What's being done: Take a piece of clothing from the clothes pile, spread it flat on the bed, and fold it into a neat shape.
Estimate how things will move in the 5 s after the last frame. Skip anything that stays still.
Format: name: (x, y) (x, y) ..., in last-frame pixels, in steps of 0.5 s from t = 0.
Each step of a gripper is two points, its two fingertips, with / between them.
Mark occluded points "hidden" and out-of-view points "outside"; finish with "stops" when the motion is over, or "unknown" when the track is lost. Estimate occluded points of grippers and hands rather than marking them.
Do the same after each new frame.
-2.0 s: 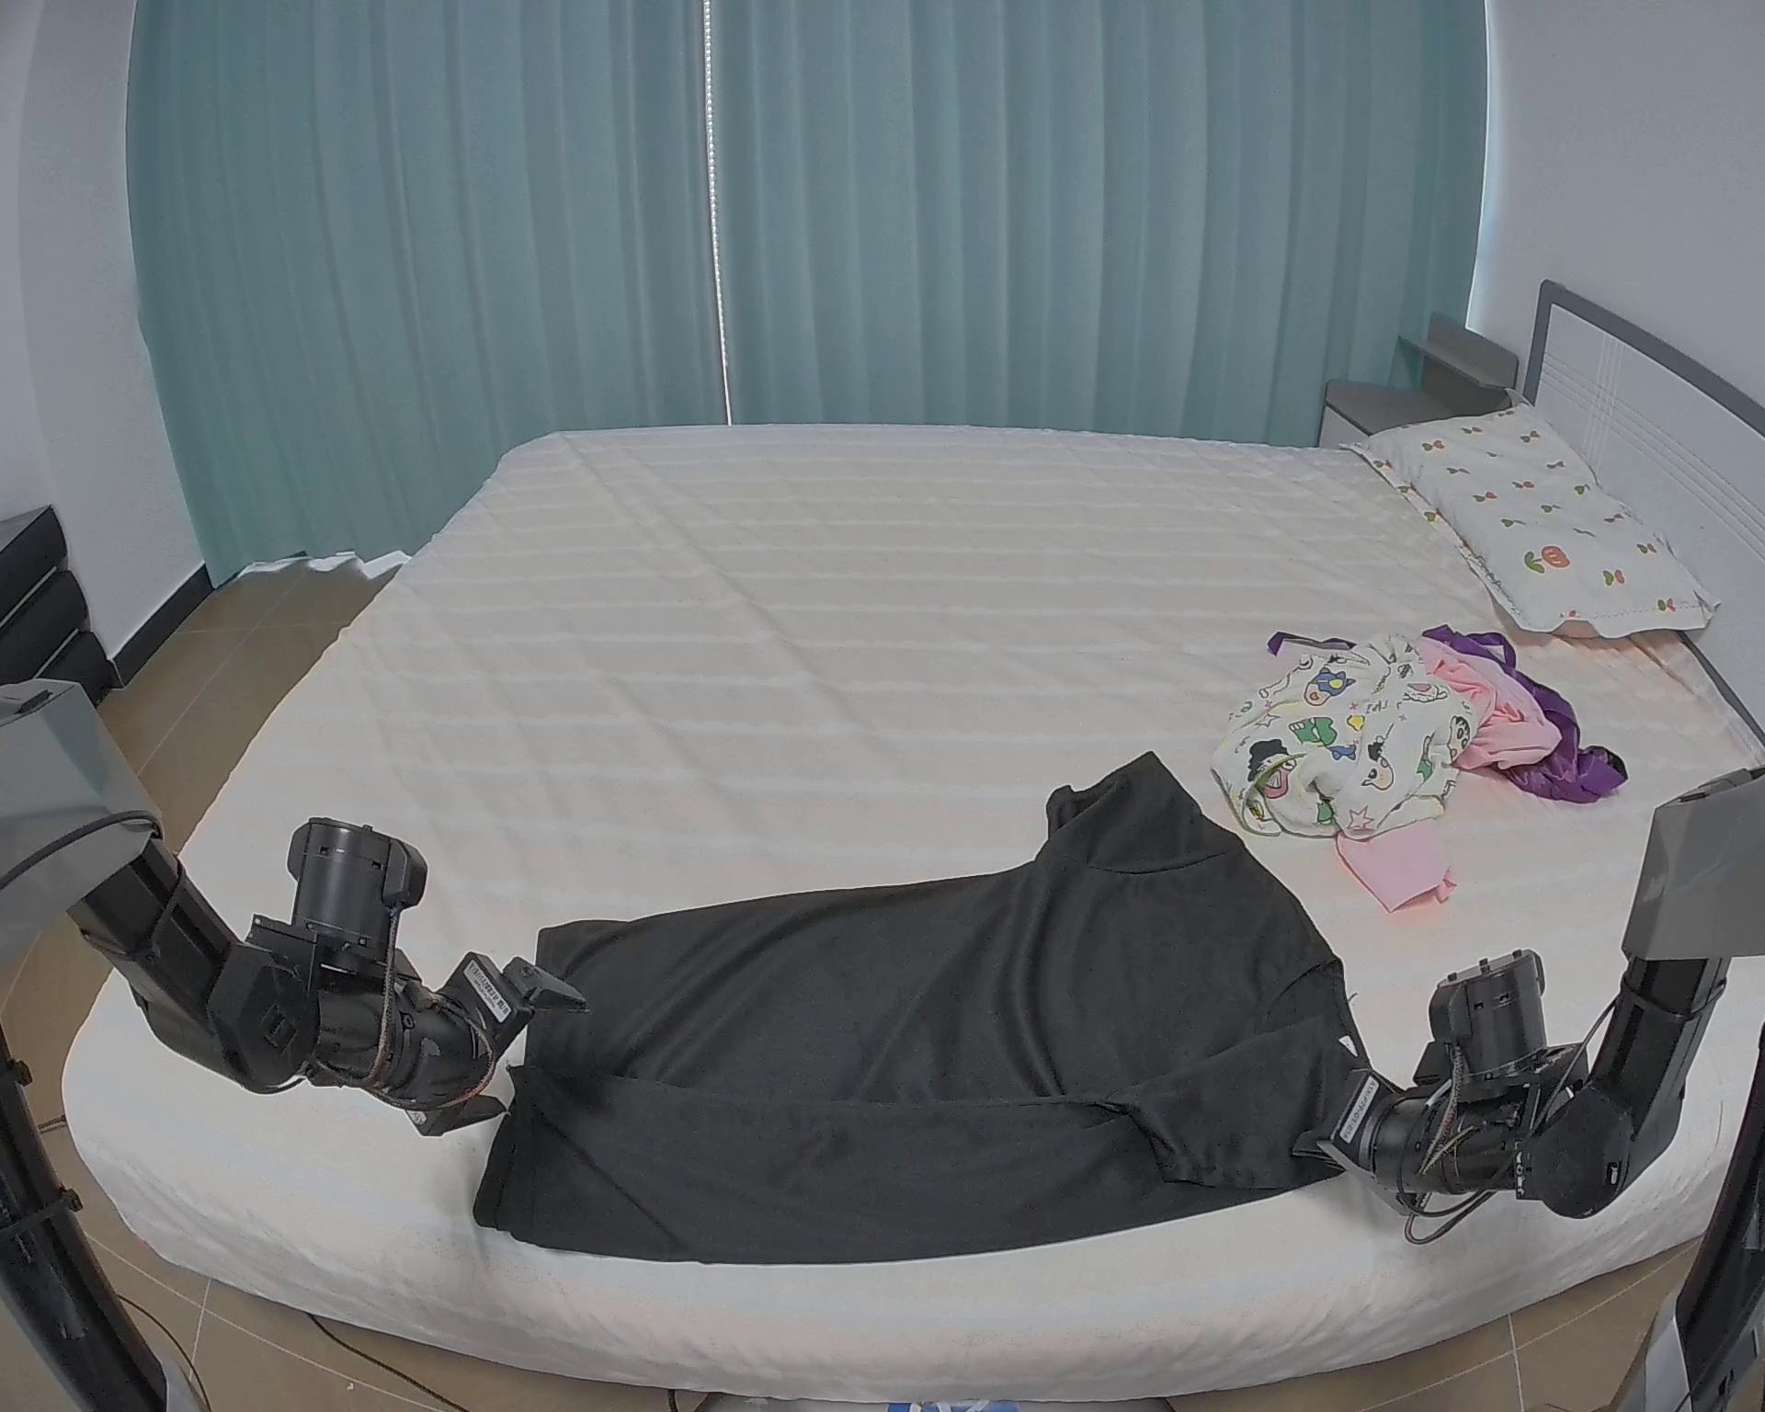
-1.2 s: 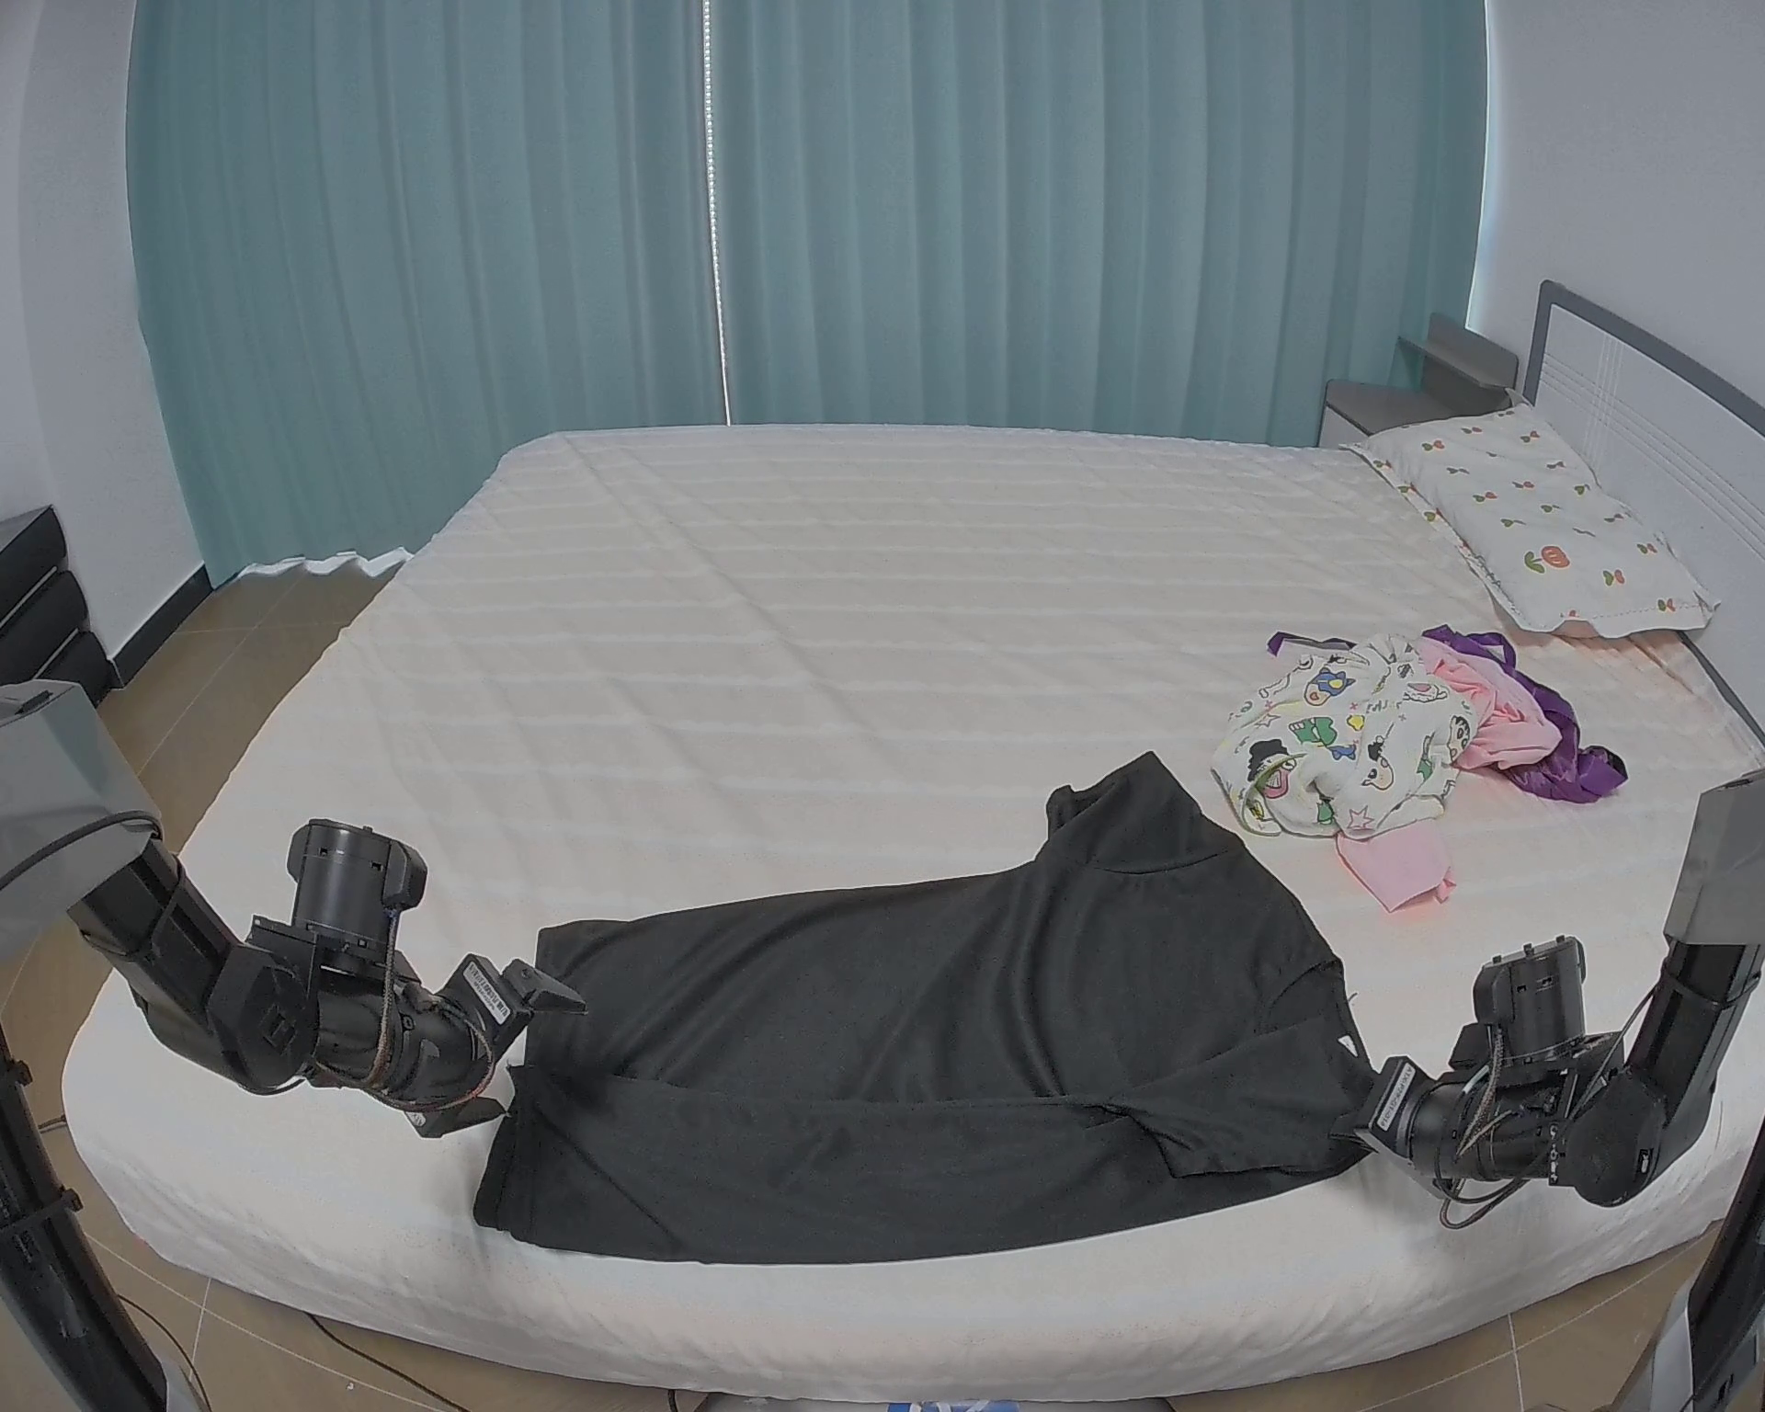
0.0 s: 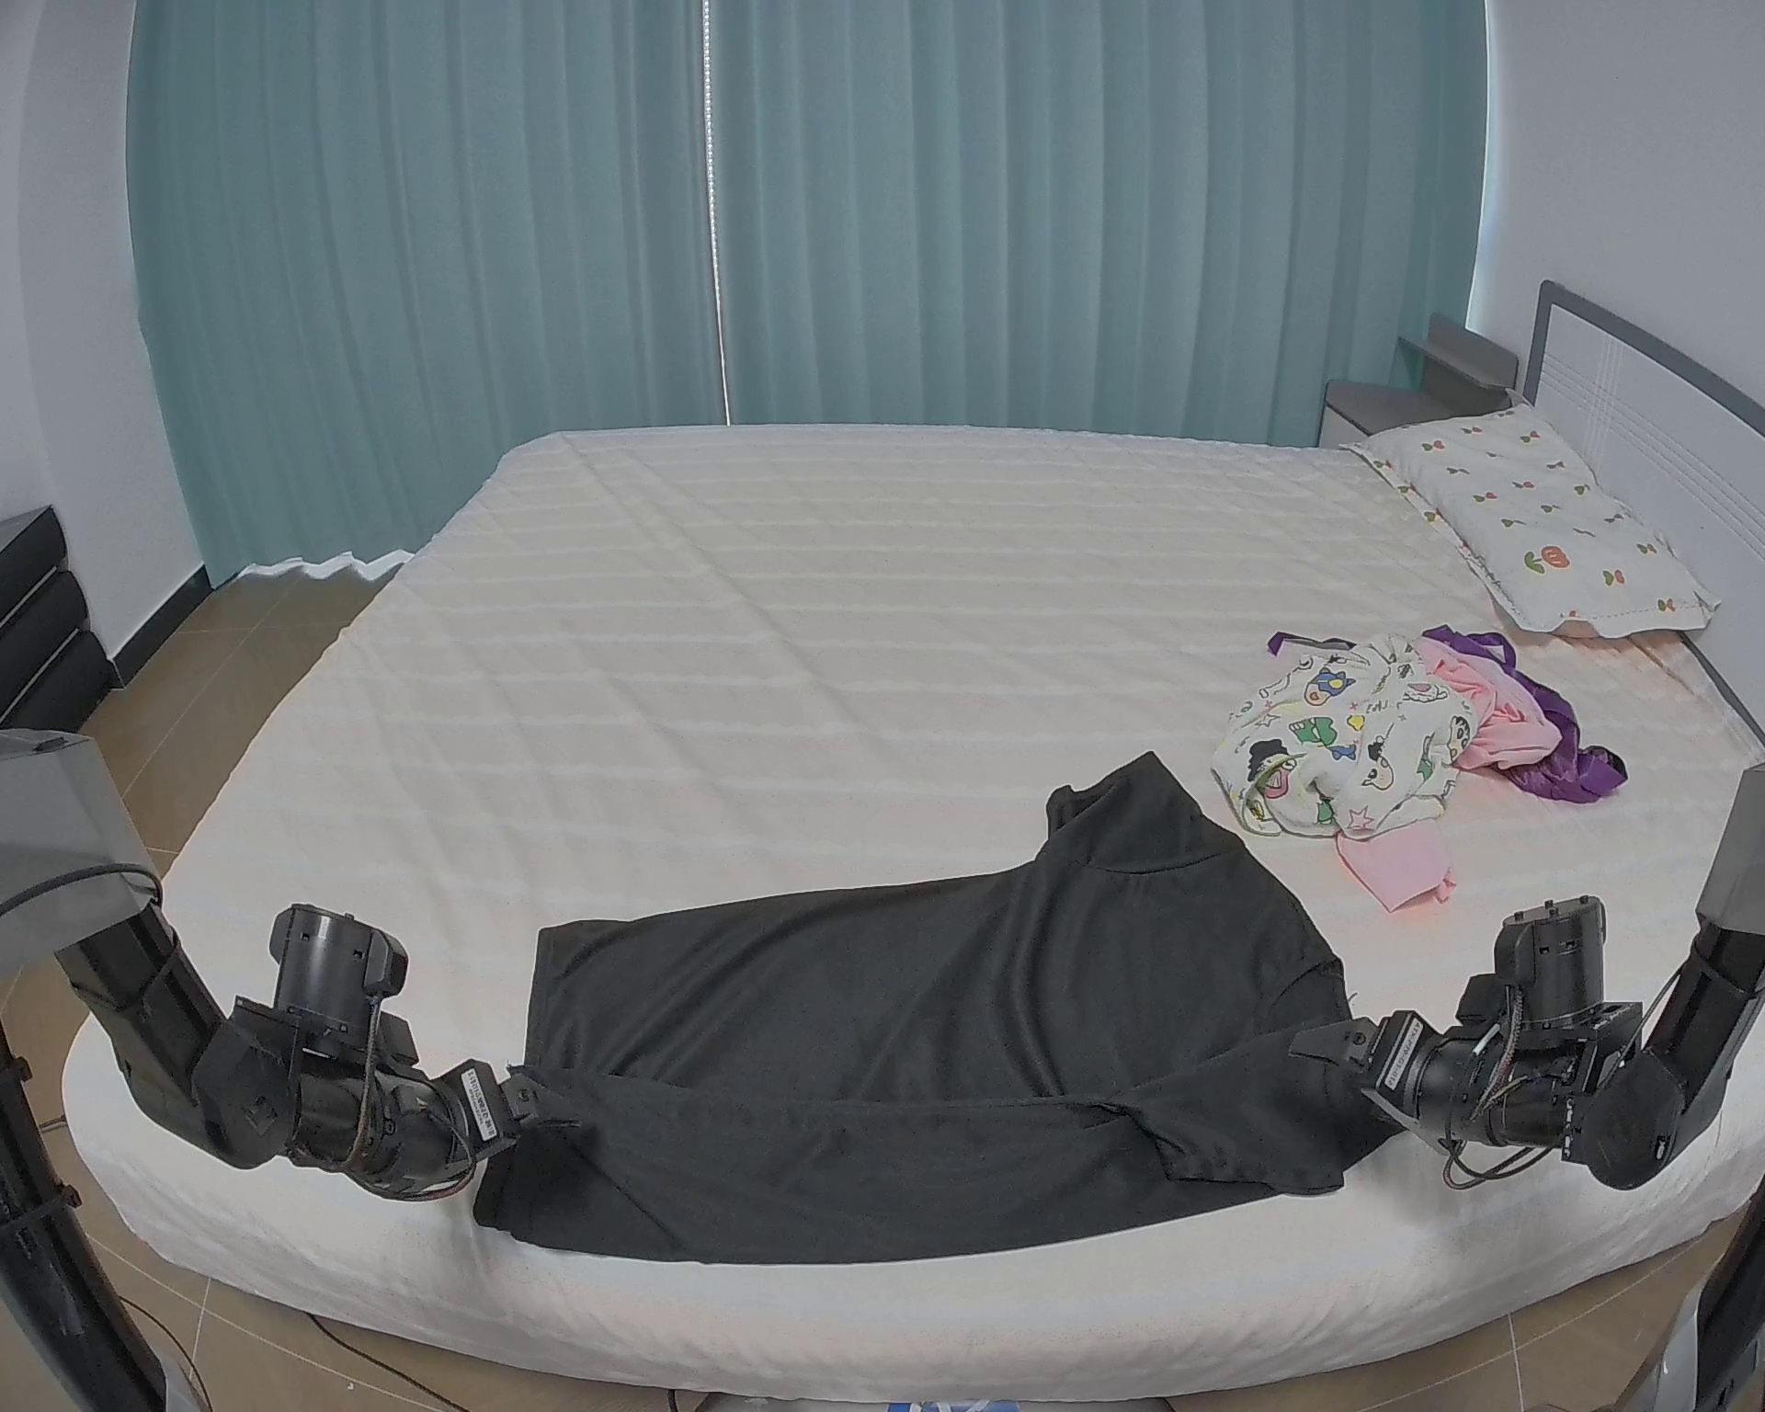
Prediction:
robot's left gripper: (476, 1167)/(577, 1115) (519, 1199)/(544, 1190) (498, 1232)/(504, 1231) (457, 1237)/(543, 1224) (459, 1111)/(561, 1059) (515, 1106)/(543, 1089) (531, 1104)/(536, 1100) (534, 1107)/(539, 1103) (534, 1104)/(539, 1101) (534, 1100)/(539, 1096) (533, 1091)/(541, 1086)
robot's right gripper: (1300, 1041)/(1378, 1102) (1296, 1052)/(1373, 1112) (1299, 1050)/(1376, 1111) (1307, 1040)/(1382, 1103) (1305, 1039)/(1380, 1102) (1302, 1029)/(1376, 1093) (1281, 991)/(1358, 1032) (1256, 991)/(1332, 1019) (1298, 1014)/(1302, 1015) (1341, 991)/(1345, 993) (1328, 1006)/(1338, 1012)

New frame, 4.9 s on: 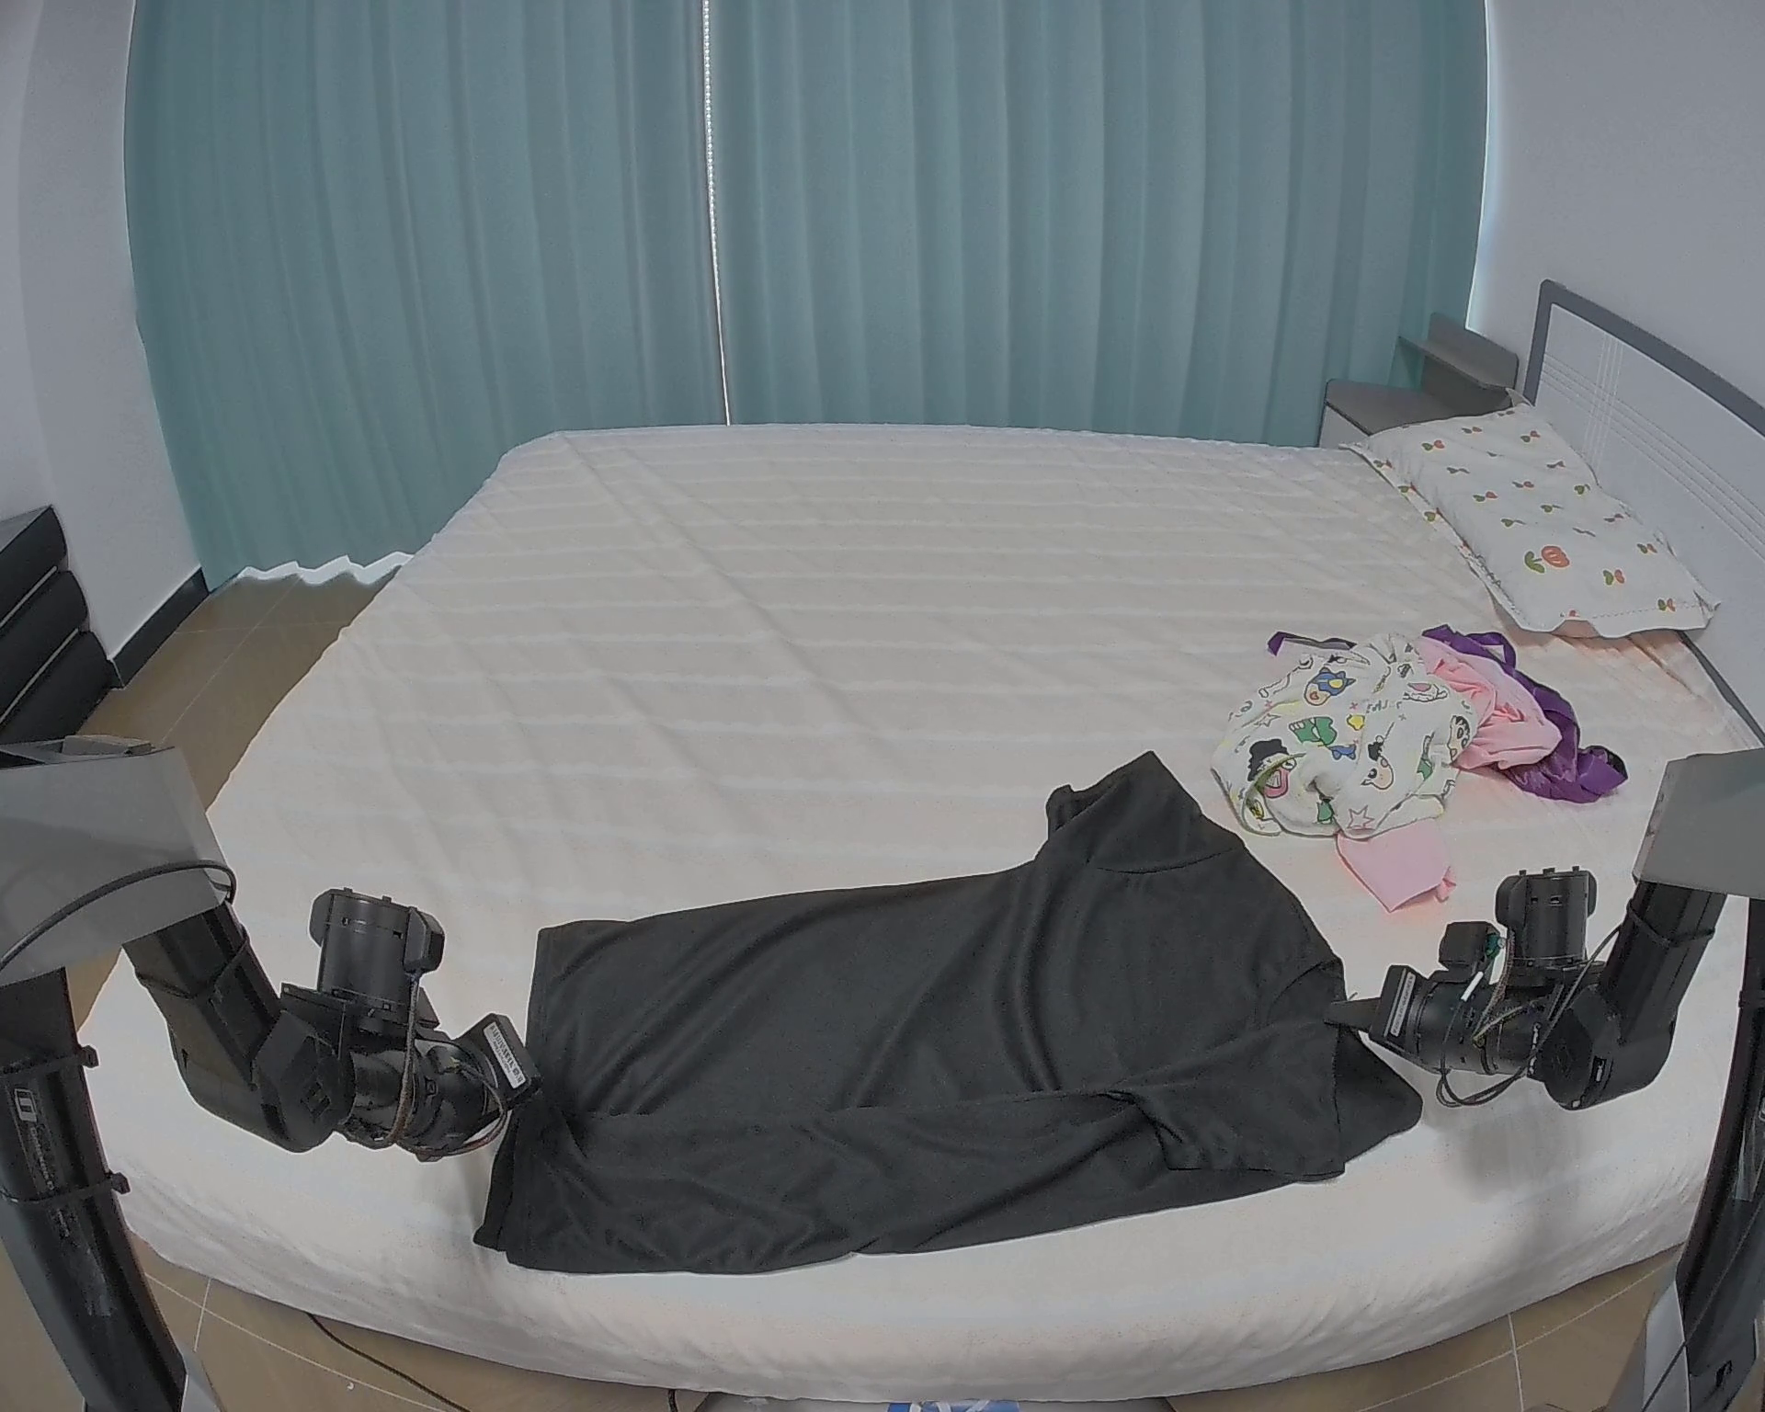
black shirt: (965, 1045) (965, 1045) (965, 1045) (965, 1044) (951, 1028) (928, 1005) (905, 982) (898, 1006) (893, 1020) stops
robot's left gripper: (534, 1093)/(540, 1089) (487, 1089)/(571, 1014) (482, 1094)/(566, 1020) (483, 1110)/(569, 1038) (482, 1110)/(569, 1037) (493, 1101)/(579, 1026) (495, 1095)/(578, 1016) (464, 1043)/(544, 959) (437, 929)/(521, 860) (463, 931)/(548, 874) (508, 910)/(514, 906)
robot's right gripper: (1331, 1007)/(1336, 1010) (1308, 958)/(1366, 1013) (1305, 945)/(1359, 1014) (1305, 955)/(1359, 1024) (1306, 957)/(1360, 1025) (1296, 960)/(1351, 1027) (1296, 960)/(1351, 1028) (1290, 965)/(1346, 1032) (1288, 965)/(1345, 1031) (1286, 950)/(1344, 1016) (1225, 812)/(1292, 877)

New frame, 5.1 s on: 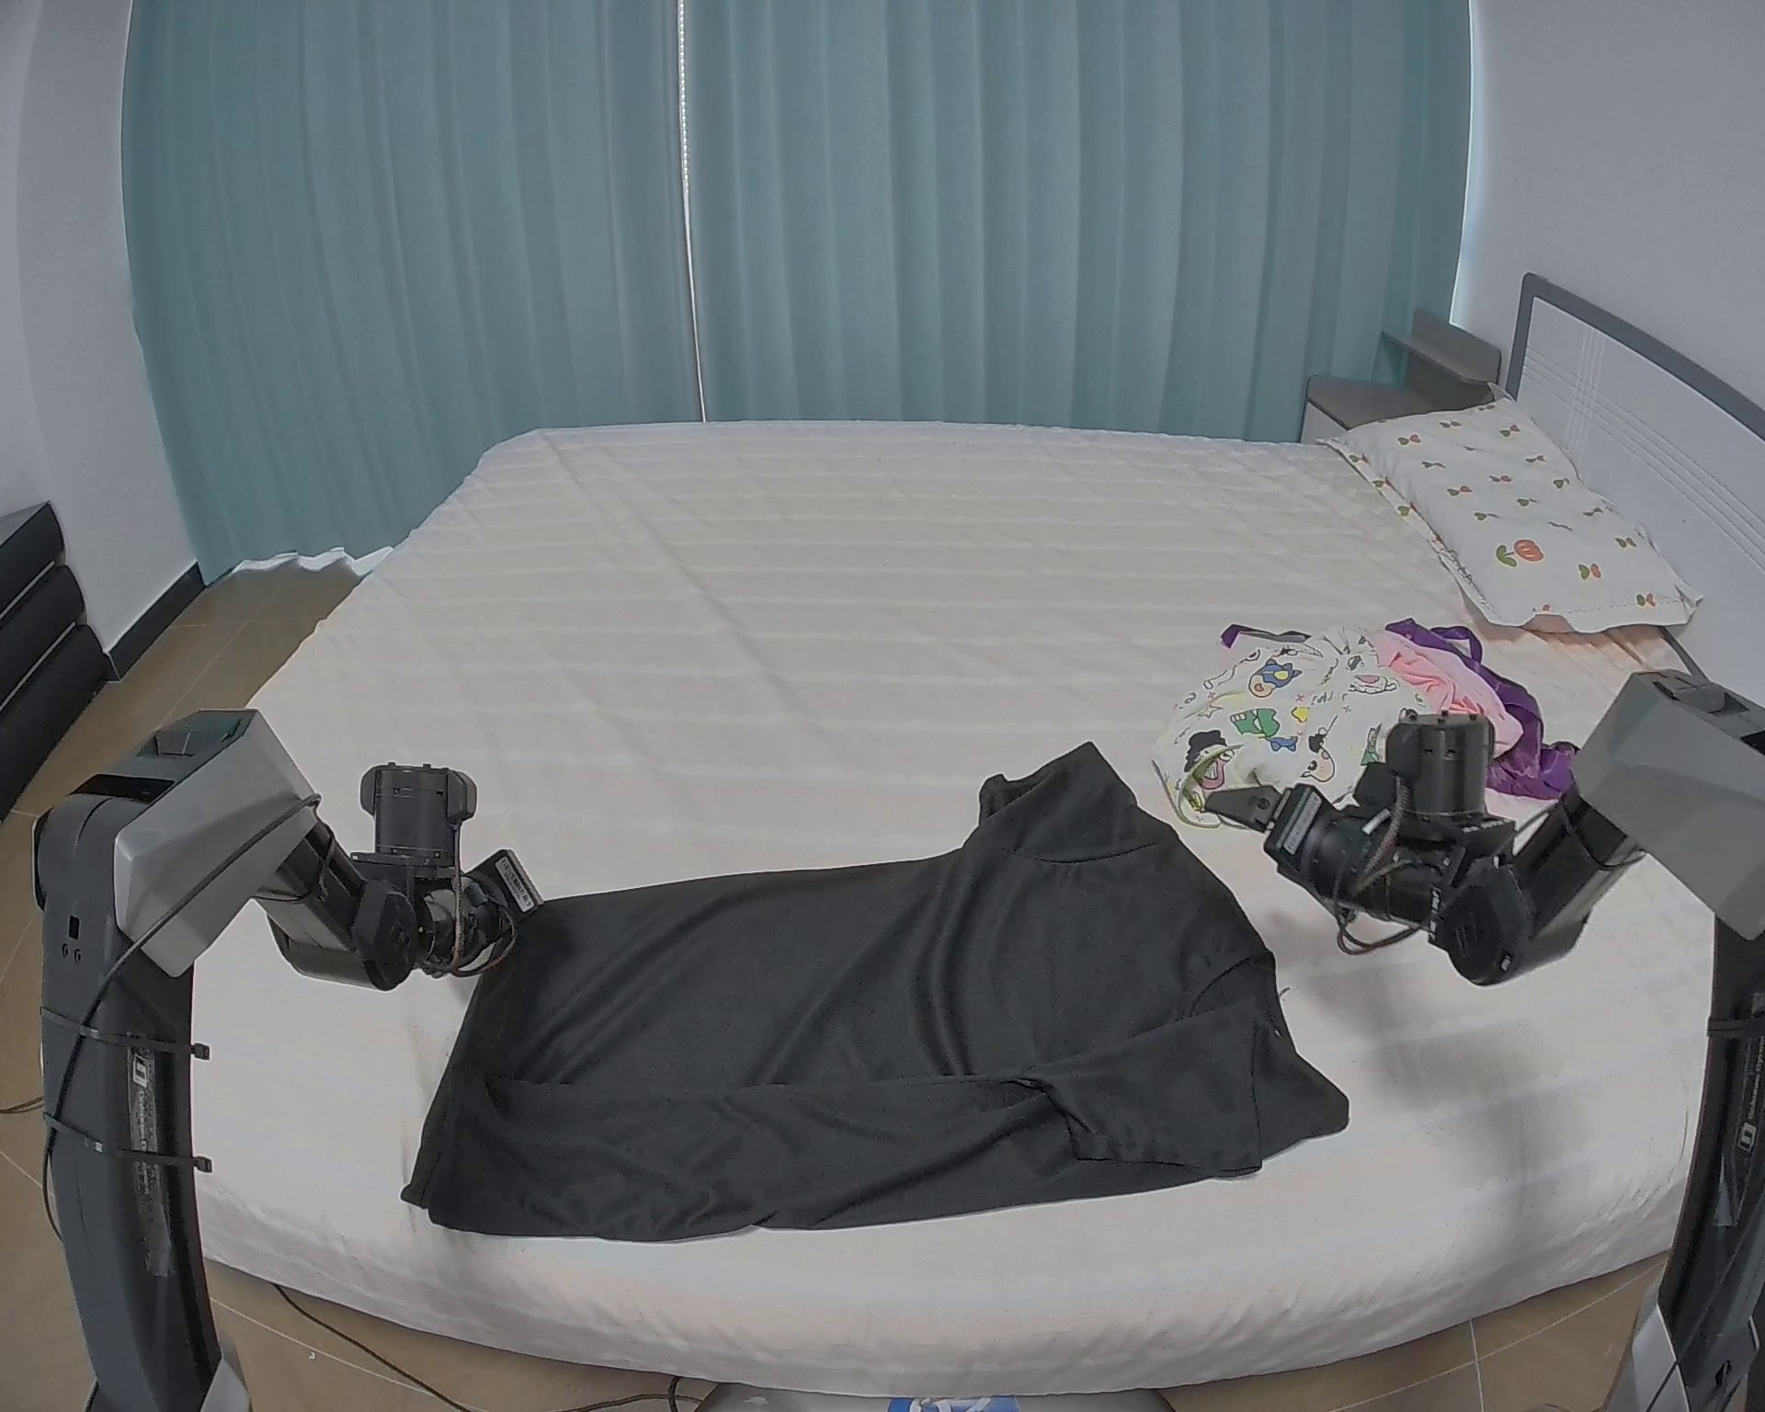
black shirt: (893, 1020) (892, 1018) (890, 1018) (886, 1016) (882, 1012) (880, 1007) (872, 998) (872, 1002) (872, 993) (874, 993) (874, 1026)
robot's left gripper: (507, 907)/(512, 903) (508, 885)/(513, 881) (506, 877)/(511, 873) (506, 875)/(511, 871) (481, 859)/(486, 854) (464, 851)/(469, 847) (440, 852)/(445, 848) (432, 864)/(437, 860) (436, 843)/(442, 839) (441, 864)/(446, 859) (425, 912)/(431, 908)
robot's right gripper: (1199, 782)/(1271, 844) (1109, 761)/(1198, 801) (1091, 785)/(1179, 822) (1122, 803)/(1160, 819) (1166, 793)/(1171, 796) (1190, 753)/(1194, 756) (1190, 741)/(1195, 744) (1211, 756)/(1215, 759) (1215, 728)/(1219, 730) (1222, 738)/(1227, 741) (1244, 803)/(1249, 806)

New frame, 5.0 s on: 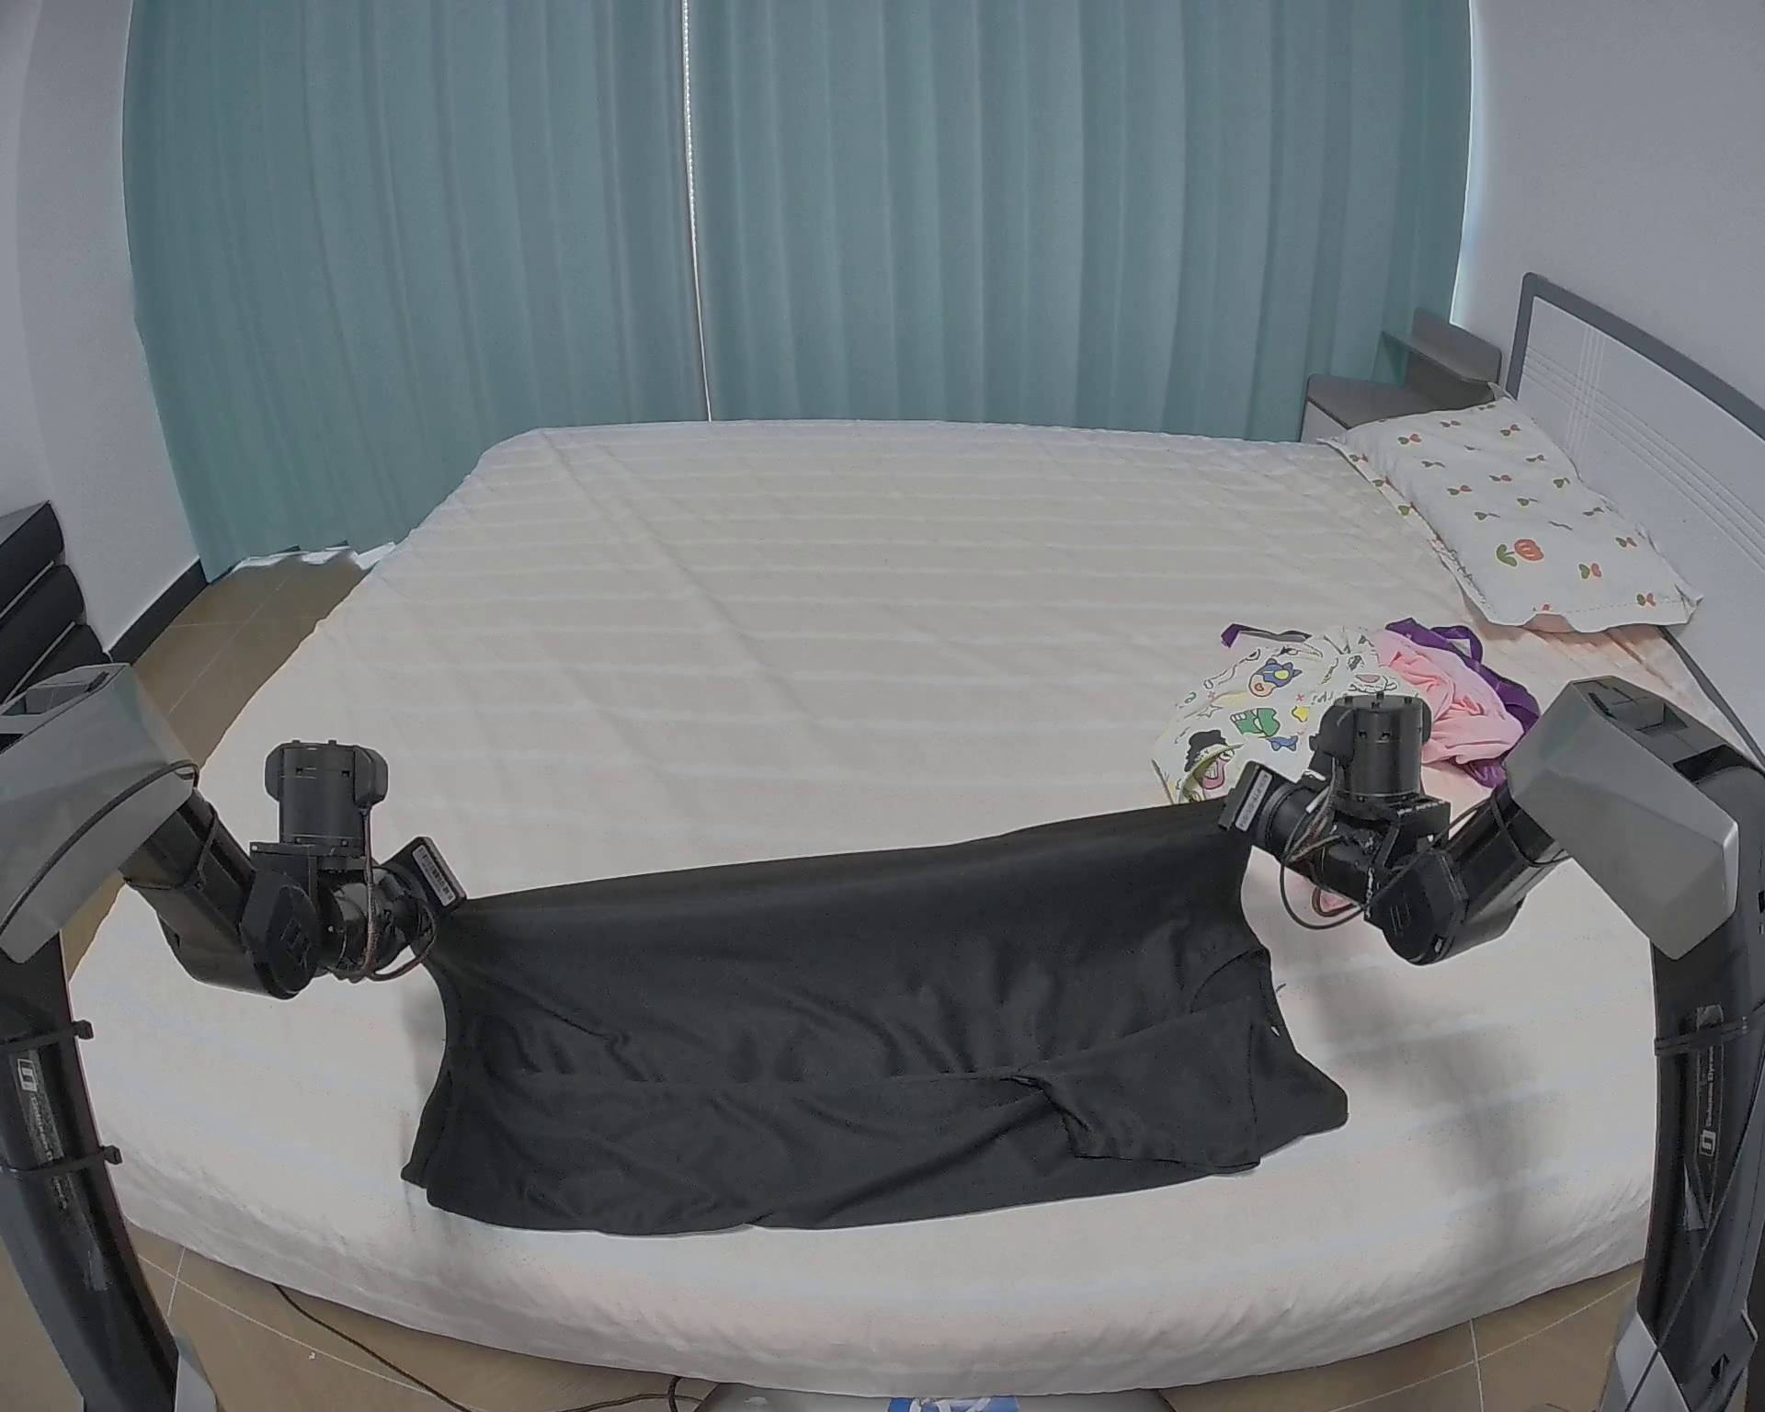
black shirt: (874, 1026) (888, 1065) stops
robot's left gripper: (425, 912)/(431, 908) (443, 1013)/(449, 1010) (456, 1054)/(463, 1051) (413, 1082)/(507, 1025) (401, 1043)/(472, 949) (438, 1057)/(501, 955) (440, 1066)/(504, 965) (445, 1070)/(509, 968) (442, 1069)/(507, 968) (408, 1013)/(476, 918) (442, 971)/(516, 891)
robot's right gripper: (1244, 803)/(1249, 806) (1248, 913)/(1253, 915) (1240, 962)/(1245, 964) (1222, 926)/(1309, 964) (1198, 883)/(1282, 927) (1140, 895)/(1223, 935) (1184, 939)/(1189, 941) (1222, 970)/(1227, 973) (1230, 987)/(1245, 992) (1215, 944)/(1300, 992) (1230, 968)/(1308, 1033)

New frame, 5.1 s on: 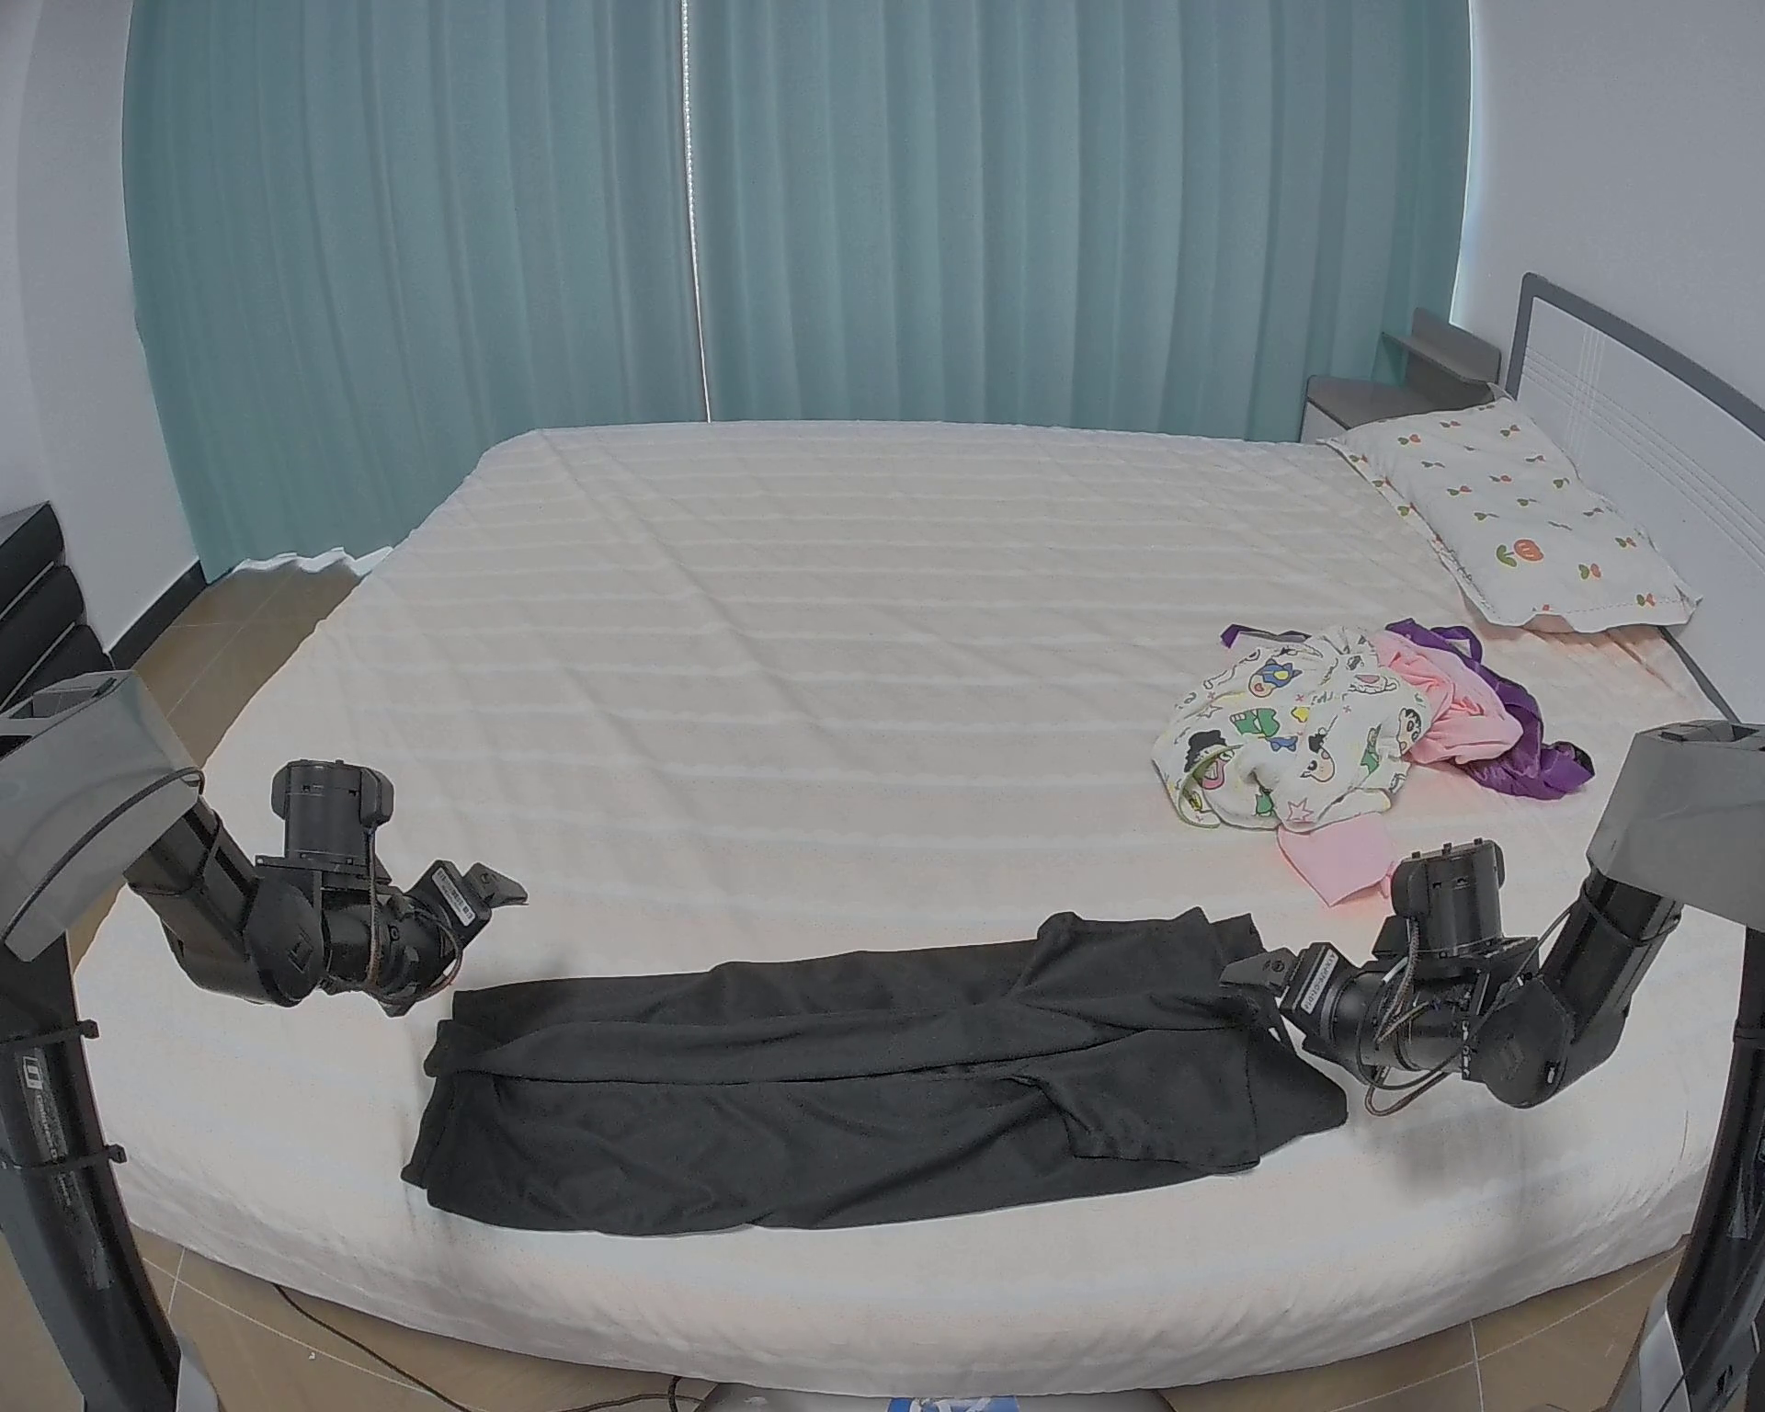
black shirt: (893, 1073) (893, 1073) (893, 1073) (885, 1070) (880, 1067) (880, 1070) (880, 1050) (878, 1032) stops
robot's left gripper: (447, 979)/(522, 900) (451, 1001)/(527, 926) (481, 992)/(498, 975) (457, 960)/(460, 956) (443, 959)/(454, 941) (391, 972)/(448, 875) (396, 1080)/(462, 982) (412, 1115)/(481, 1022) (419, 1129)/(491, 1045) (440, 1119)/(445, 1114) (425, 1136)/(430, 1131)
robot's right gripper: (1231, 970)/(1307, 1035) (1229, 982)/(1306, 1047) (1229, 982)/(1305, 1047) (1229, 982)/(1306, 1046) (1229, 983)/(1306, 1047) (1246, 964)/(1321, 1032) (1263, 985)/(1337, 1056) (1260, 1017)/(1335, 1087) stops

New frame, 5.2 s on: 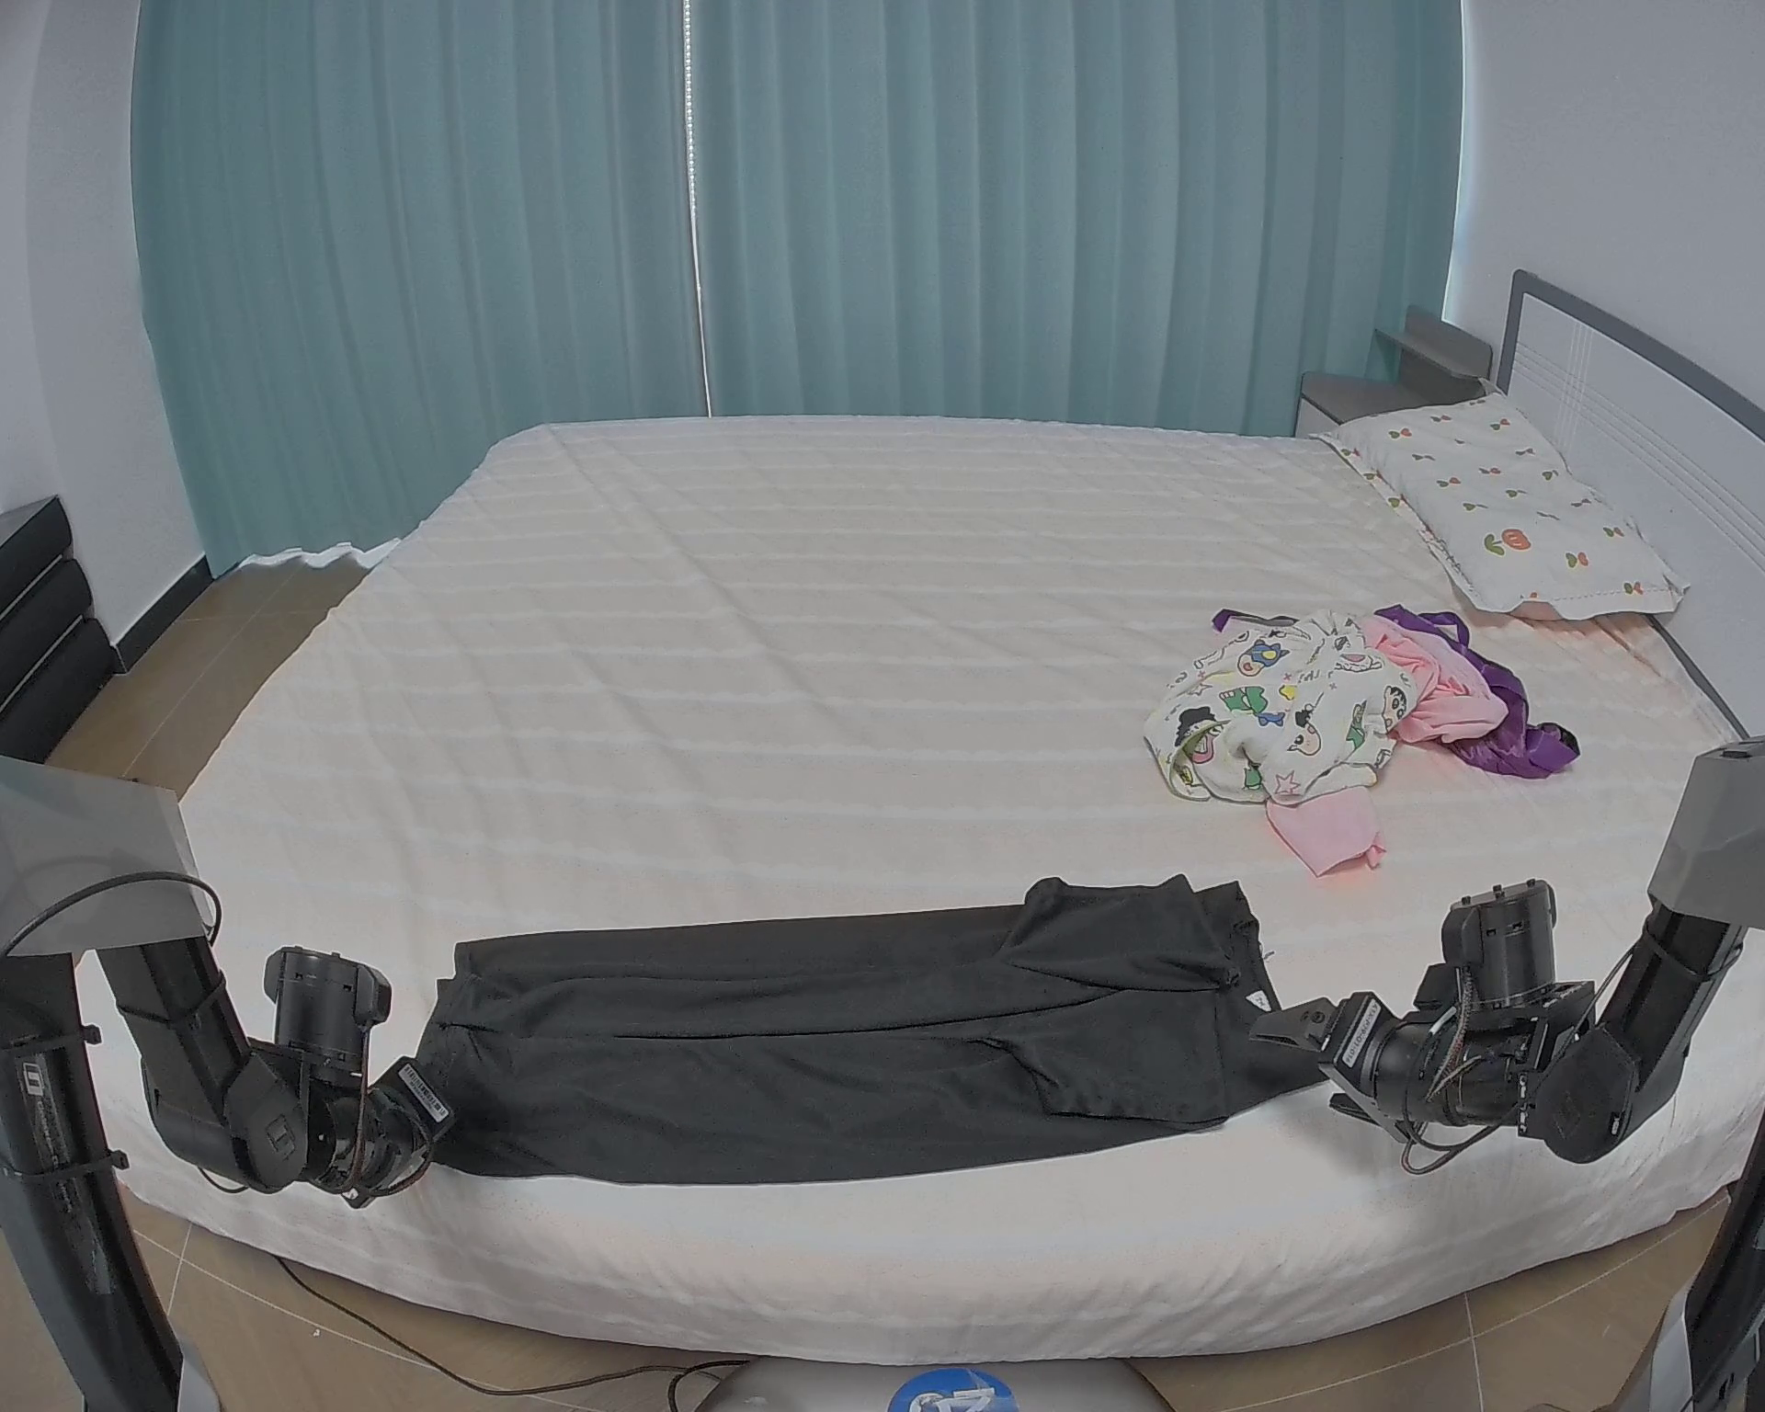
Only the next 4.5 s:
black shirt: (872, 1034) (872, 1034) (872, 1034) (875, 1037) (887, 1048) (905, 1059) (916, 1065) (920, 1073) (931, 1093) (940, 1109)
robot's left gripper: (404, 1154)/(452, 1108) (388, 1160)/(466, 1082) (391, 1157)/(467, 1079) (388, 1156)/(463, 1076) (386, 1154)/(460, 1073) (378, 1136)/(450, 1050) (390, 1041)/(462, 952) (411, 1023)/(485, 933) (416, 1021)/(490, 932) (452, 996)/(532, 917)
robot's right gripper: (1261, 1023)/(1335, 1093) (1244, 1018)/(1315, 1092) (1239, 1016)/(1311, 1087) (1289, 1080)/(1293, 1083) (1319, 1117)/(1324, 1120) (1359, 1142)/(1365, 1145) (1331, 1103)/(1426, 1146) (1372, 1024)/(1460, 1077) (1366, 1027)/(1455, 1079) (1357, 1038)/(1447, 1089)

